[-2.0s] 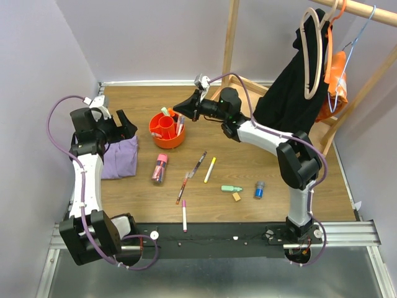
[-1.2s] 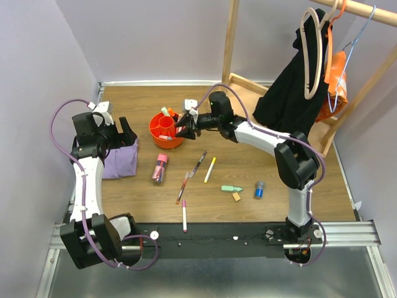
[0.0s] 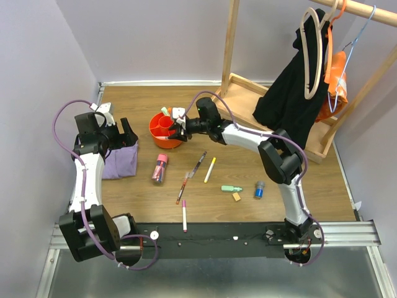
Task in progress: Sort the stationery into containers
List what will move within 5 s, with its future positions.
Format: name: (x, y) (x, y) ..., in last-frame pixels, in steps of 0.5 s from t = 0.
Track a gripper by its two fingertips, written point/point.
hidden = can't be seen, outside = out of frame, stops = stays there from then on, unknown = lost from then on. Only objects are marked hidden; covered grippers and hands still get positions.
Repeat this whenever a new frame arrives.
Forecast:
white marker with peach cap: (165, 138) (165, 138) (164, 138) (164, 138) (164, 138) (164, 137) (164, 136) (159, 123) (171, 120) (177, 124) (179, 125)
robot's left gripper: (118, 139)/(137, 137) (119, 139)/(137, 137) (119, 139)/(137, 137) (119, 138)/(137, 135) (119, 140)/(137, 137) (120, 140)/(138, 137) (120, 140)/(138, 136) (121, 137)/(138, 133) (116, 132)/(132, 127) stops
robot's right gripper: (168, 138)/(167, 131) (167, 138)/(167, 131) (169, 142)/(169, 137) (169, 143)/(169, 137) (169, 143)/(169, 137) (168, 141)/(168, 135) (168, 137)/(168, 136) (164, 120)/(164, 119) (176, 117)/(176, 116) (184, 119)/(184, 118) (182, 122)/(182, 119)

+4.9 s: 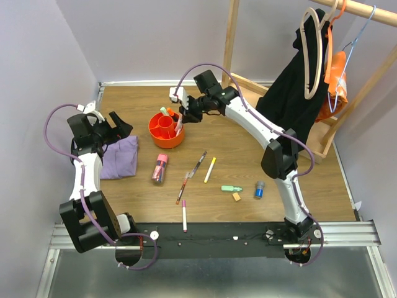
white marker with yellow cap: (210, 170) (210, 170) (210, 170) (210, 170) (210, 170) (209, 167) (208, 159) (197, 128) (173, 108) (166, 116) (166, 116)
robot's left gripper: (115, 132)/(131, 126) (114, 130)/(130, 125) (118, 132)/(136, 130) (119, 142)/(138, 140) (120, 147)/(139, 145) (121, 148)/(139, 147) (121, 146)/(139, 144) (120, 135)/(138, 132) (120, 129)/(136, 125) (120, 129)/(136, 124) (127, 120)/(140, 115)
robot's right gripper: (182, 121)/(182, 120) (184, 122)/(187, 113) (216, 143)/(221, 142) (212, 150)/(216, 151) (213, 158)/(219, 159) (210, 164)/(213, 164) (210, 161)/(210, 161) (196, 120)/(196, 120) (178, 99)/(178, 99) (173, 105)/(173, 105) (163, 105)/(169, 97)

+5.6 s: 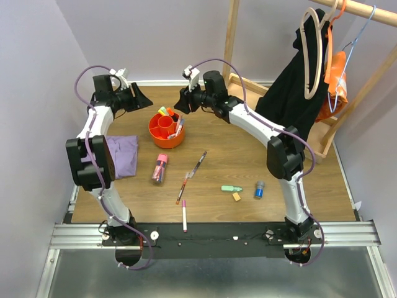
white marker with yellow cap: (166, 116) (166, 116) (166, 117) (166, 117) (164, 109) (167, 115) (171, 121) (175, 125) stops
robot's left gripper: (144, 104)/(152, 102) (158, 108)/(162, 107) (158, 109)/(162, 108) (160, 110)/(160, 110) (154, 99)/(154, 99) (165, 99)/(165, 99) (168, 107)/(168, 107) (171, 115)/(174, 117) (161, 96)/(174, 104) (127, 125)/(147, 128) (120, 125)/(142, 128)
robot's right gripper: (174, 107)/(179, 102) (178, 111)/(183, 106) (179, 110)/(185, 105) (179, 110)/(185, 105) (180, 110)/(185, 105) (184, 106)/(190, 100) (188, 111)/(194, 105) (192, 115)/(198, 109) (196, 126)/(202, 121) (199, 147)/(204, 142) (192, 170)/(189, 163)

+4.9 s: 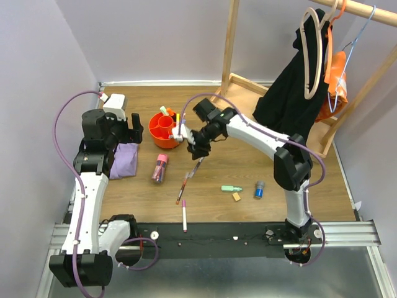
red pen with clear cap: (182, 188) (182, 188) (182, 189) (180, 189) (180, 189) (178, 191) (176, 194) stops
robot's left gripper: (120, 124)/(142, 127) (120, 127)/(141, 129) (120, 127)/(141, 129) (119, 127)/(140, 129) (120, 127)/(141, 129) (121, 129)/(142, 131) (121, 130)/(142, 132) (120, 130)/(142, 132) (114, 138)/(136, 138) (111, 143)/(133, 143) (106, 147)/(130, 147)
robot's right gripper: (192, 160)/(190, 152) (194, 179)/(189, 172) (191, 178)/(187, 173) (192, 179)/(188, 174) (193, 179)/(189, 174) (193, 179)/(189, 173) (189, 187)/(185, 181) (184, 193)/(178, 188) (167, 185)/(171, 180) (175, 193)/(182, 190) (177, 196)/(186, 193)

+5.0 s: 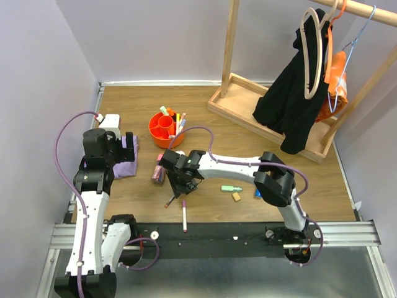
white marker with magenta cap: (184, 216) (184, 216) (187, 215) (183, 192) (180, 139) (180, 111) (173, 110) (173, 113) (176, 118) (177, 122) (177, 126)
robot's left gripper: (106, 147)/(130, 147) (105, 146)/(129, 147) (105, 148)/(129, 148) (103, 146)/(127, 146) (120, 130)/(142, 134) (121, 114)/(142, 117) (118, 113)/(138, 113) (122, 113)/(140, 111) (124, 116)/(142, 113) (125, 118)/(143, 114) (128, 118)/(145, 114)
robot's right gripper: (177, 196)/(186, 193) (177, 203)/(185, 200) (183, 206)/(186, 205) (179, 188)/(179, 188) (181, 128)/(181, 128) (179, 101)/(179, 101) (173, 100)/(173, 100) (171, 107)/(171, 107) (173, 108)/(173, 108) (177, 112)/(177, 112) (176, 118)/(176, 118)

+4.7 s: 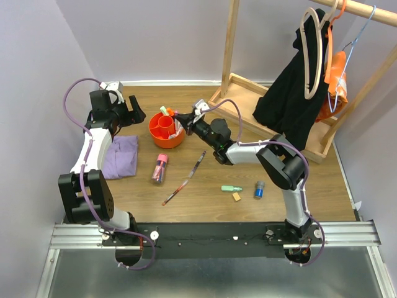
white marker with magenta cap: (177, 124) (177, 128) (174, 133) stops
dark purple pen with clear cap: (197, 164) (197, 164) (197, 164) (197, 164) (197, 164) (197, 164) (198, 164) (191, 158) (171, 140) (154, 126) (154, 124)
robot's left gripper: (126, 118)/(144, 115) (128, 118)/(145, 114) (131, 123)/(145, 117) (128, 127)/(143, 121) (125, 130)/(142, 125) (124, 132)/(142, 126) (125, 132)/(142, 127) (124, 131)/(141, 125) (123, 128)/(140, 122) stops
robot's right gripper: (177, 115)/(177, 115) (178, 125)/(180, 123) (185, 122)/(192, 114) (191, 169)/(193, 160) (195, 172)/(190, 165) (197, 174)/(193, 167) (192, 170)/(190, 167) (192, 167)/(192, 167) (160, 126)/(160, 126) (150, 122)/(150, 122) (150, 122)/(150, 122)

